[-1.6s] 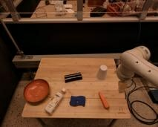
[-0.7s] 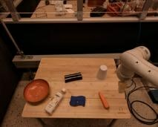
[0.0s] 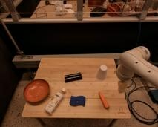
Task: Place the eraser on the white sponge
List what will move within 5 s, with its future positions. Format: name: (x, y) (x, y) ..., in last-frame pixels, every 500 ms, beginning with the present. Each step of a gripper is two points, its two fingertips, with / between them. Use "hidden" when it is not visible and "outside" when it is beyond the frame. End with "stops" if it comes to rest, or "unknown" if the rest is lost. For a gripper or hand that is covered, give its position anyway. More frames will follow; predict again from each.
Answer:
robot's right gripper: (122, 92)/(117, 74) (113, 89)/(108, 71) (108, 87)/(102, 70) (103, 85)/(97, 68) (99, 83)/(91, 67) (96, 82)/(88, 66) (93, 81)/(84, 66) (91, 81)/(82, 67) (89, 81)/(80, 68) (88, 82)/(78, 69) (87, 82)/(77, 71)

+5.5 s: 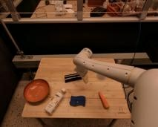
black eraser with white stripes: (73, 77) (73, 77) (73, 77) (73, 77) (73, 77) (73, 77) (73, 77) (73, 78) (74, 78) (74, 79) (75, 80)
robot's right gripper: (86, 82)/(76, 71) (85, 82)/(75, 72) (84, 83)/(73, 72) (82, 83)/(72, 73) (80, 83)/(70, 73) (79, 84)/(69, 74) (78, 84)/(68, 75) (75, 83)/(70, 78) (73, 81)/(72, 80) (74, 82)/(72, 80) (75, 83)/(73, 81)

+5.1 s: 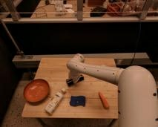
black eraser with white stripes: (75, 81) (76, 82) (76, 84) (77, 85) (78, 86) (79, 88) (79, 89) (79, 89) (79, 90) (81, 93) (82, 96)
robot's right gripper: (75, 83)/(73, 81) (76, 85)/(74, 83) (76, 86)/(74, 84) (77, 88)/(75, 86) (78, 89)/(76, 88) (80, 91)/(77, 89) (80, 92)/(78, 90) (81, 93)/(78, 92) (82, 95)/(76, 92) (85, 96)/(75, 91) (85, 97)/(74, 91)

